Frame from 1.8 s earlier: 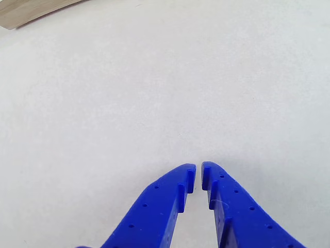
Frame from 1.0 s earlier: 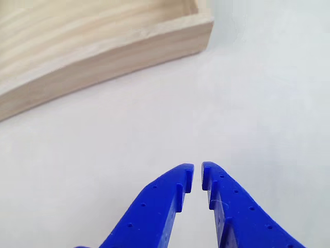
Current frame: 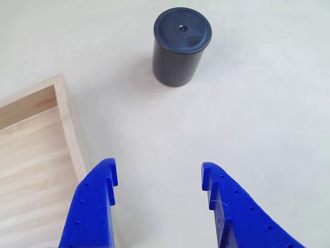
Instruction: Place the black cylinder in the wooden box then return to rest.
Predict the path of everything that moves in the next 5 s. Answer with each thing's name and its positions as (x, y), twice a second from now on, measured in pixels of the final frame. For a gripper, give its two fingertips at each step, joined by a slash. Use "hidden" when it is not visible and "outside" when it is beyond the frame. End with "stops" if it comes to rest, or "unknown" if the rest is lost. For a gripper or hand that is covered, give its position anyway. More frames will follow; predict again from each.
black cylinder: (180, 46) (150, 103) (143, 131) (144, 151) (146, 170) (152, 178) (157, 187) (160, 192) stops
blue gripper: (112, 160)/(205, 164) (84, 162)/(205, 164) (80, 162)/(205, 164) (79, 163)/(205, 164) (80, 163)/(205, 164) (92, 162)/(205, 164) (104, 161)/(206, 164) (111, 160)/(206, 164) stops

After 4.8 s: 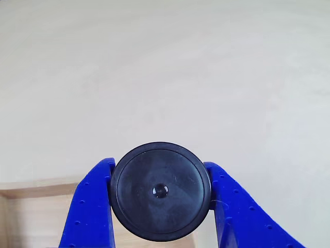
black cylinder: (160, 192) (160, 192) (160, 192) (160, 192) (160, 192) (160, 192) (151, 198) (136, 209) (152, 160) (183, 55) (176, 17)
blue gripper: (111, 160)/(206, 164) (111, 160)/(206, 164) (111, 160)/(206, 164) (111, 160)/(206, 164) (111, 160)/(206, 164) (111, 160)/(206, 164) (67, 163)/(205, 164) (64, 163)/(205, 164) (74, 162)/(205, 164) (107, 160)/(205, 164) (168, 164)/(205, 164)

